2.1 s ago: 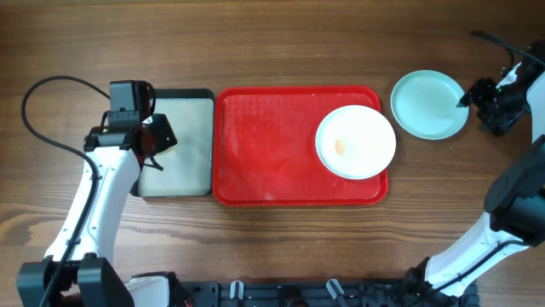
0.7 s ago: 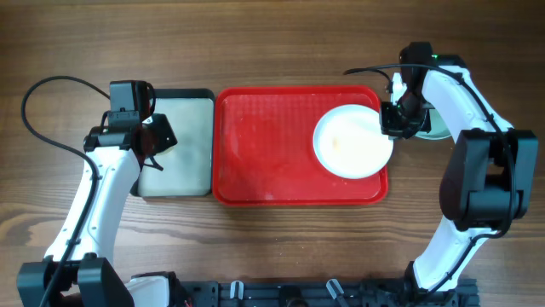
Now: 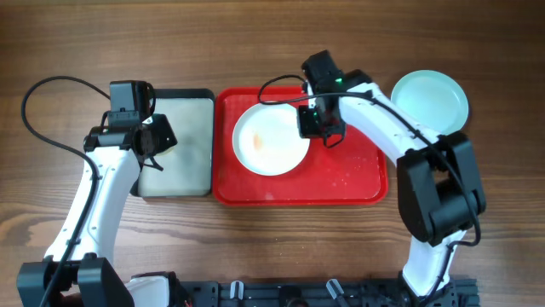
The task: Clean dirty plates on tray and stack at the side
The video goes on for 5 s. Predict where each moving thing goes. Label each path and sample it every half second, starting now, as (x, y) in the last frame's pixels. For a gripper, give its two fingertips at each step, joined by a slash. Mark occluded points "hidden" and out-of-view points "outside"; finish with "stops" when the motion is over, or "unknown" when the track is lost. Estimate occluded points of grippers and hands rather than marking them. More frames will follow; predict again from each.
green and yellow sponge: (163, 143) (163, 143) (215, 131) (246, 125) (247, 130) (249, 138) (253, 143) (268, 142) (263, 147) (264, 151) (282, 150)
robot's left gripper: (156, 137)/(157, 137) (157, 136)/(157, 136) (189, 101)/(189, 101) (249, 116)/(249, 116) (249, 121)/(249, 121) (251, 129)/(251, 129) (252, 137)/(252, 137) (282, 138)/(282, 138) (254, 137)/(254, 137) (258, 146)/(258, 146) (285, 144)/(285, 144)
robot's right gripper: (308, 132)/(308, 132) (314, 113)/(327, 114) (314, 131)/(326, 131) (301, 134)/(307, 134) (304, 134)/(305, 134) stops

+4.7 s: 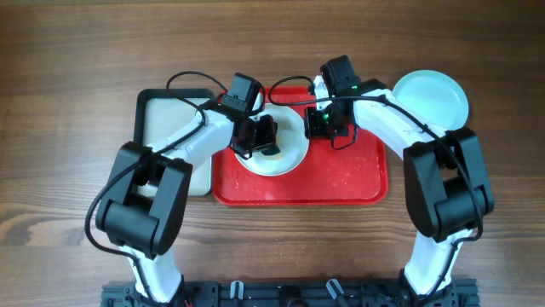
white plate: (271, 139) (271, 139) (270, 139) (269, 140) (263, 113) (205, 84) (198, 70) (175, 78) (172, 74) (185, 77) (255, 66)
green and yellow sponge: (272, 150) (290, 149) (163, 130) (174, 132) (178, 133) stops
robot's left gripper: (273, 143)/(273, 143) (292, 141)/(292, 141) (161, 121)/(162, 121) (174, 134)/(174, 134) (179, 135)/(179, 135) (177, 138)/(177, 138) stops
robot's right gripper: (306, 134)/(306, 134) (306, 134)/(306, 134) (301, 134)/(311, 134) (298, 137)/(305, 137) (301, 109)/(301, 109) (248, 78)/(248, 78) (236, 53)/(237, 53) (200, 55)/(200, 55) (189, 53)/(189, 52) (209, 59)/(209, 59) (306, 56)/(306, 56)

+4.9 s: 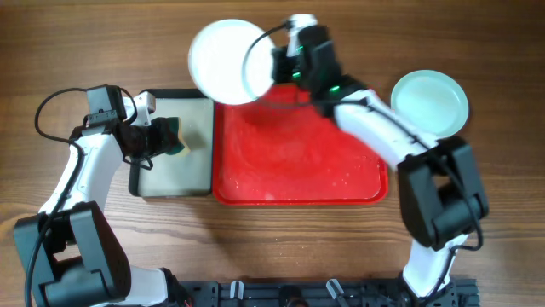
white plate: (232, 62) (344, 83) (433, 99) (431, 101) stops
green and yellow sponge: (175, 136) (175, 136) (177, 137) (183, 137) stops
robot's left gripper: (176, 139)/(176, 139) (175, 138)/(176, 138) (175, 138)/(176, 138) (189, 134)/(190, 134) (177, 135)/(192, 134) (175, 135)/(208, 131) stops
robot's right gripper: (277, 52)/(277, 52) (422, 80)/(422, 81) (468, 127)/(468, 127) (431, 112)/(456, 124) (402, 105)/(428, 111) (369, 101)/(404, 102) (369, 101)/(404, 102) (394, 56)/(443, 47) (456, 168)/outside (389, 157)/(445, 142) (386, 159)/(432, 152)

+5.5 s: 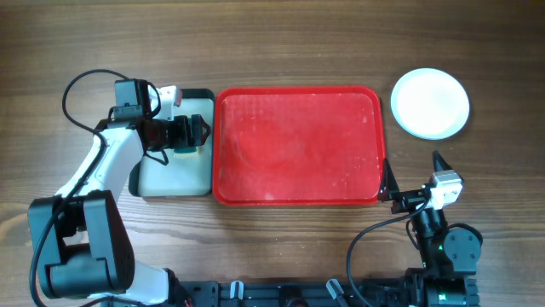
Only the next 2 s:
robot's left gripper: (175, 134)/(209, 131) (115, 131)/(175, 144) (135, 216)/(190, 227) (131, 147)/(184, 156) (131, 165)/(176, 160)

